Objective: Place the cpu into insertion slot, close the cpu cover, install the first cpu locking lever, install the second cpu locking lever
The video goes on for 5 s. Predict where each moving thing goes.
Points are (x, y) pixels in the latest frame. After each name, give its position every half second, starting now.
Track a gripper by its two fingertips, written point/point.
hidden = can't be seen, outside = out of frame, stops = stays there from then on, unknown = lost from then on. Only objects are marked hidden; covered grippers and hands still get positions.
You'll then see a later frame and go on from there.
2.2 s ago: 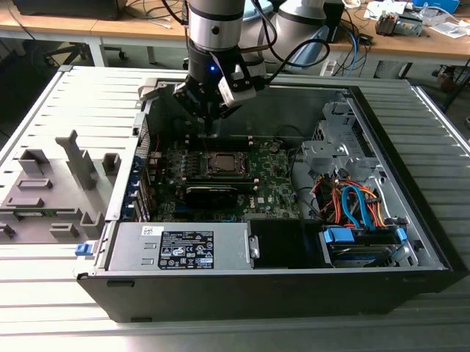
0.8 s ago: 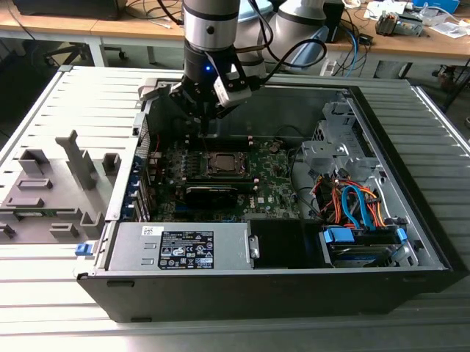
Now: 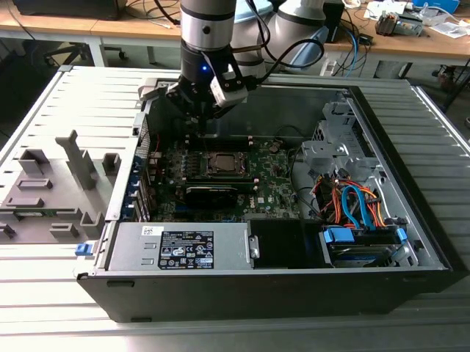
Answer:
gripper: (202, 132)/(202, 132) (199, 132)/(199, 132) (198, 132)/(198, 132) (198, 132)/(197, 132) (197, 132)/(197, 132) (197, 132)/(196, 132) (196, 132)/(196, 132) (194, 133)/(194, 133) (193, 133)/(193, 133) (192, 133)/(192, 133) (190, 134)/(189, 134)

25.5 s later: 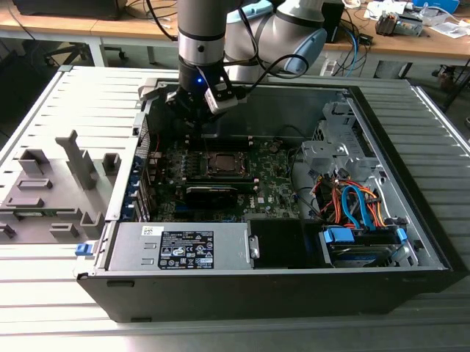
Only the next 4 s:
thin metal CPU locking lever: (206, 146) (206, 146) (206, 146) (206, 146) (206, 146) (206, 146) (208, 146) (213, 145) (217, 145)

